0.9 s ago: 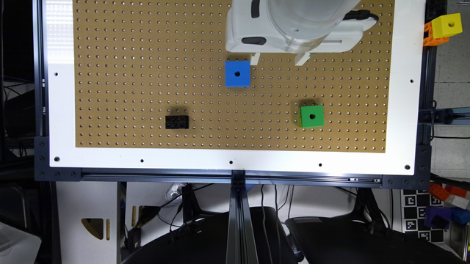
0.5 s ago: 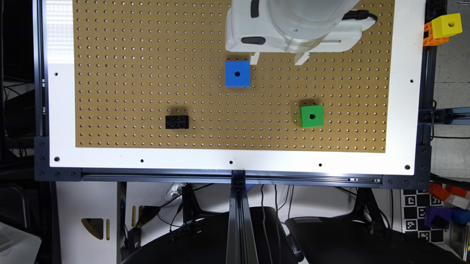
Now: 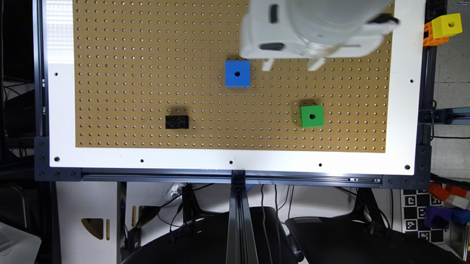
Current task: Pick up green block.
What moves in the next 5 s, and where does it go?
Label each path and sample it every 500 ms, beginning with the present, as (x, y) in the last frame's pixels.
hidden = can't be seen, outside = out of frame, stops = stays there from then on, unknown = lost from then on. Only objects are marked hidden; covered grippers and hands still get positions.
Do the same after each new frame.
gripper: (292, 66) (318, 105) (316, 107) (314, 110) (315, 115) (316, 118) (315, 117) (312, 115) (312, 116) (314, 116) (319, 115)

